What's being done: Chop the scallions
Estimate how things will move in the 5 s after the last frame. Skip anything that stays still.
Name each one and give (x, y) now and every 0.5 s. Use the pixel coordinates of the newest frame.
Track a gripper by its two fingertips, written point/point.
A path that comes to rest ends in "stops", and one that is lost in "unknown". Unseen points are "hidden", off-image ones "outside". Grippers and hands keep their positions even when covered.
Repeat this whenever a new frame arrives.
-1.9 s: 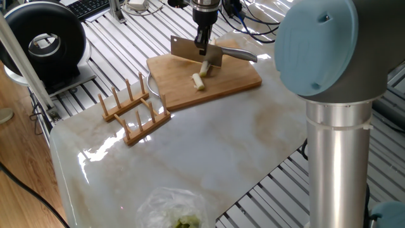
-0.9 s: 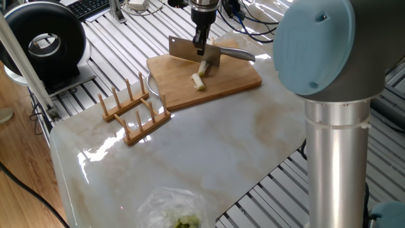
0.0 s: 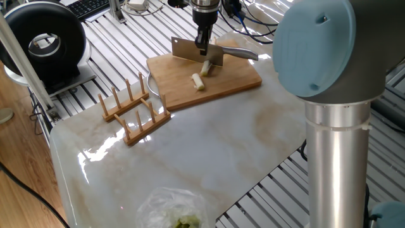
gripper: (203, 55)/(204, 55) (206, 55)/(206, 54) (203, 54)/(204, 54) (201, 55)/(201, 55) (200, 55)/(200, 55) (201, 55)/(201, 54) (200, 54)/(200, 53) (196, 53)/(196, 53) (197, 53)/(197, 53) (202, 53)/(202, 53) (204, 54)/(204, 53)

